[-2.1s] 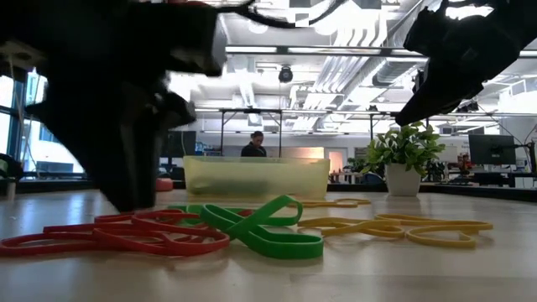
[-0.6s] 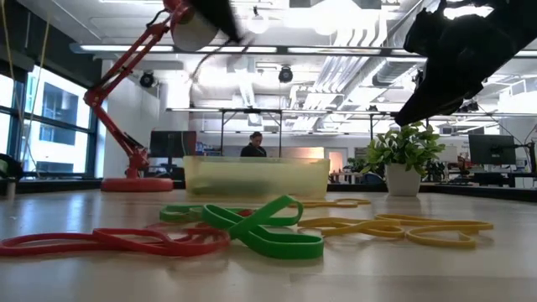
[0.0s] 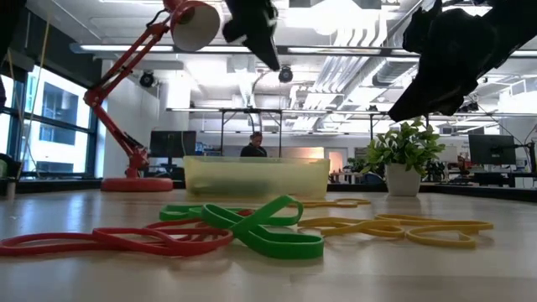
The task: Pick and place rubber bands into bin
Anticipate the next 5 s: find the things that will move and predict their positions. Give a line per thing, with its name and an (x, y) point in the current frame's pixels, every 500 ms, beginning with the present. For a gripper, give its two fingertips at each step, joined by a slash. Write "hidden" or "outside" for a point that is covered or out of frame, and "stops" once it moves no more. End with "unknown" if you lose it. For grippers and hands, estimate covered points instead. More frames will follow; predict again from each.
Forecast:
red rubber band: (257, 105) (268, 148) (271, 162) (275, 176) (279, 190) stops
robot's left gripper: (276, 70)/(276, 70) (280, 115)/(280, 115) (290, 131)/(290, 131) (296, 136)/(295, 138) (286, 97)/(280, 96) (261, 71)/(249, 67) (203, 78)/(187, 73) (165, 53)/(129, 33) (145, 127)/(85, 113) (166, 202)/(112, 209) (128, 247)/(90, 255)
robot's right gripper: (390, 116)/(390, 119) (384, 112)/(385, 116) (371, 106)/(374, 110) (368, 105)/(370, 110) (377, 124)/(379, 127) (369, 167)/(369, 168) (365, 183)/(364, 186) stops

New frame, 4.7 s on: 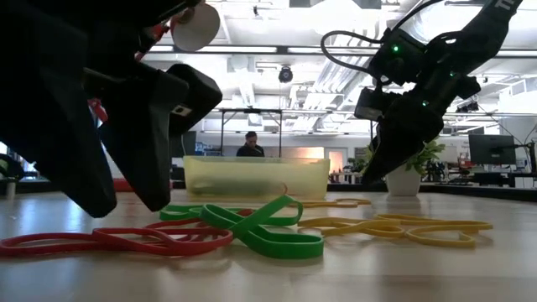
red rubber band: (195, 226) (195, 226) (192, 216) (209, 118) (190, 37) (174, 84) (148, 186) (128, 209) stops
red rubber band: (114, 242) (116, 242) (132, 203) (163, 66) (161, 13) (109, 98) (66, 206) (55, 214) stops
robot's left gripper: (157, 203)/(110, 208) (135, 246)/(108, 252) (131, 190)/(130, 190) (177, 20)/(177, 20) outside (135, 27)/(135, 26) (133, 51)/(116, 44) (122, 136)/(100, 135) (162, 183)/(155, 185) (197, 190)/(189, 193) (190, 213)/(180, 217)
robot's right gripper: (363, 181)/(361, 185) (363, 181)/(361, 185) (363, 181)/(361, 185) (363, 182)/(361, 185) (361, 182)/(360, 184) (360, 181)/(359, 183) (355, 176)/(354, 180) (353, 176)/(353, 179) (354, 176)/(353, 179) (356, 179)/(356, 181) (358, 181)/(357, 183)

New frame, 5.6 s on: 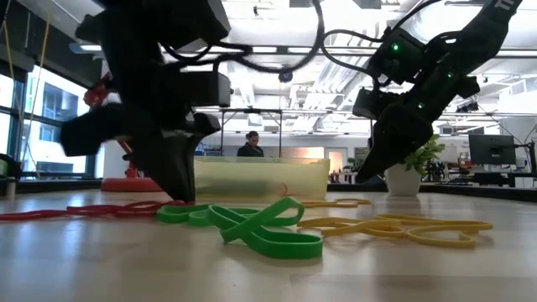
red rubber band: (130, 208) (202, 139) (256, 38) (268, 98) (279, 146) (289, 165) (290, 174) (289, 182) (288, 190) stops
red rubber band: (55, 214) (106, 208) (122, 210) stops
robot's left gripper: (192, 205)/(192, 205) (249, 101)/(249, 101) (279, 7)/(279, 7) (272, 74)/(272, 74) (284, 114)/(284, 114) (294, 138)/(294, 138) (296, 136)/(290, 137) (273, 86)/(265, 84) (217, 57)/(205, 53) (183, 91)/(164, 91) (168, 172)/(149, 180)
robot's right gripper: (357, 181)/(356, 182) (361, 183)/(360, 185) (361, 183)/(360, 185) (354, 176)/(356, 181) (346, 167)/(351, 173) (351, 163)/(356, 170) (351, 163)/(357, 170) (357, 168)/(361, 173) (359, 167)/(359, 171) stops

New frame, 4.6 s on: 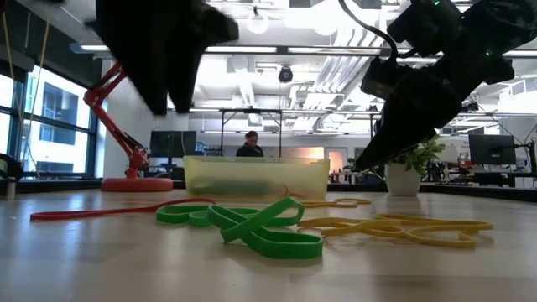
red rubber band: (122, 210) (122, 210) (122, 210) (122, 210) (127, 206) (157, 179) (212, 144) (239, 150) (267, 157) (283, 170) (284, 190)
robot's left gripper: (180, 111)/(160, 113) (161, 185)/(142, 192) (164, 203)/(146, 212) (175, 203)/(163, 209) (172, 206)/(171, 206) (186, 150)/(186, 150) (233, 89)/(233, 89) (277, 95)/(277, 95) (287, 113)/(287, 113) (293, 132)/(293, 132) (276, 126)/(270, 126)
robot's right gripper: (358, 166)/(356, 169) (360, 166)/(358, 170) (361, 167)/(359, 171) (361, 167)/(359, 170) (362, 168)/(360, 172) (362, 169)/(360, 172) (362, 169)/(360, 172) (358, 168)/(359, 172) (351, 166)/(355, 170) (349, 164)/(354, 169) (359, 176)/(366, 180)

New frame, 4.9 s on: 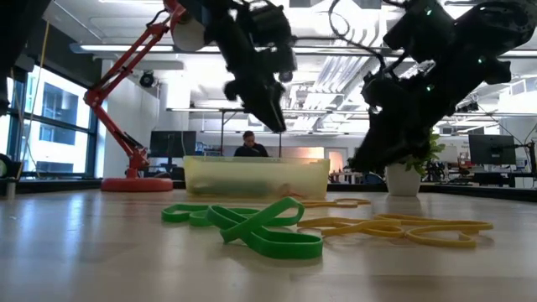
yellow rubber band: (329, 203) (329, 203) (329, 203) (329, 203) (329, 203) (332, 201) (329, 193) (310, 149) (280, 117) (293, 159) (294, 180)
robot's left gripper: (283, 131)/(279, 132) (241, 73)/(228, 71) (170, 99)/(158, 96) (169, 98)/(159, 97) (168, 99)/(158, 97) (168, 99)/(159, 97) (168, 98)/(159, 96) (169, 97)/(160, 96) (176, 92)/(167, 90) stops
robot's right gripper: (352, 168)/(358, 173) (367, 189)/(370, 190) (371, 190)/(370, 192) (354, 192)/(352, 192) (357, 207)/(355, 207) (374, 213)/(374, 213) (352, 181)/(352, 181) (317, 102)/(317, 102) (281, 76)/(281, 76) (284, 129)/(284, 129) (290, 155)/(290, 155)

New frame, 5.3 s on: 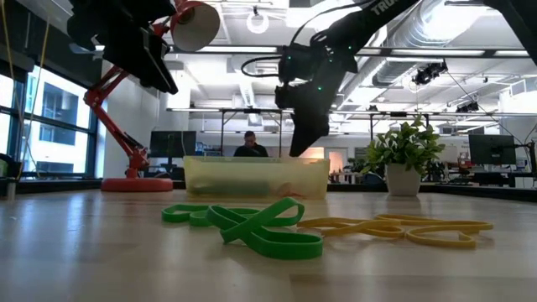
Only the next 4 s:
robot's left gripper: (176, 92)/(168, 91) (176, 92)/(168, 90) (177, 92)/(170, 91) (169, 97)/(155, 97) (180, 87)/(172, 82) (182, 86)/(175, 82) (181, 87)/(171, 85) stops
robot's right gripper: (292, 155)/(293, 156) (298, 126)/(299, 133) (332, 98)/(325, 108) (358, 105)/(359, 117) (474, 129)/(460, 140) (423, 167)/(416, 172) (459, 168)/(441, 182) (454, 220)/(438, 226) (472, 263)/(461, 254)

